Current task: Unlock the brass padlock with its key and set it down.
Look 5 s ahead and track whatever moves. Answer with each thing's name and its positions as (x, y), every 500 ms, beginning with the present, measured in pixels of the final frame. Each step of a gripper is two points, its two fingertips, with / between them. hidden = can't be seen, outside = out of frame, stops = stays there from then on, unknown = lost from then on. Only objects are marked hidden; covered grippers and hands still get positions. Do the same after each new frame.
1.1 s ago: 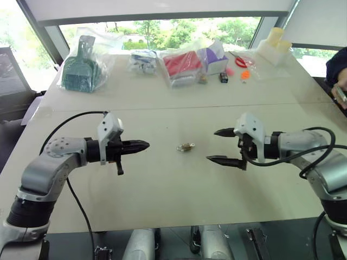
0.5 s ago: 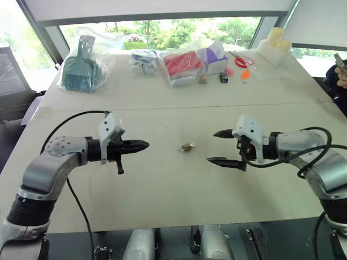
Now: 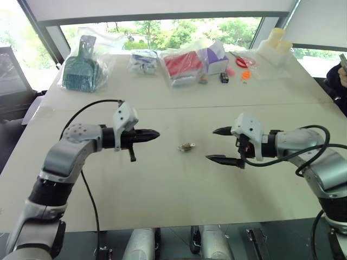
brass padlock: (184, 147) (184, 147) (185, 147) (183, 144) (174, 131) (171, 129) (170, 128) (170, 129) (169, 128) (169, 124) (169, 123)
small silver key: (192, 145) (192, 145) (192, 145) (191, 142) (183, 130) (180, 129) (179, 129) (179, 131) (178, 128) (178, 125) (178, 124)
left gripper: (159, 133)/(160, 135) (174, 135)/(179, 155) (183, 139)/(187, 153) (187, 140)/(190, 147) (179, 128)/(181, 135) (176, 126)/(177, 134) (175, 125)/(176, 133) (176, 126)/(176, 134) (174, 124)/(174, 132) (174, 121)/(174, 129) (172, 119)/(172, 127)
right gripper: (212, 132)/(205, 156) (212, 133)/(204, 157) (213, 134)/(204, 157) (211, 130)/(202, 155) (195, 119)/(190, 146) (184, 119)/(182, 136) (177, 127)/(177, 130) (177, 127)/(178, 133) (175, 112)/(177, 136) (169, 112)/(171, 130) (170, 120)/(171, 126)

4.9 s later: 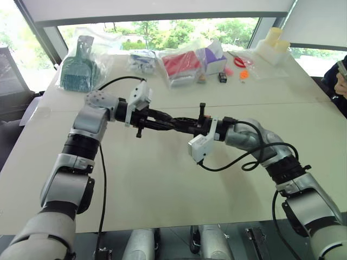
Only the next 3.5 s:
brass padlock: (169, 123) (169, 123) (169, 123) (169, 123) (169, 121) (168, 122) (174, 132) (180, 141)
small silver key: (178, 124) (178, 124) (178, 124) (178, 124) (178, 123) (177, 125) (183, 135) (188, 145)
left gripper: (173, 119)/(173, 128) (169, 120)/(169, 125) (166, 120)/(165, 123) (166, 123)/(165, 125) (163, 121)/(163, 123) (160, 115)/(160, 118) (156, 120)/(156, 122) (153, 125)/(153, 127)
right gripper: (170, 120)/(171, 126) (170, 120)/(172, 125) (170, 119)/(172, 125) (170, 119)/(172, 125) (170, 118)/(172, 125) (169, 120)/(171, 126) (174, 124)/(178, 138) (179, 128)/(185, 150)

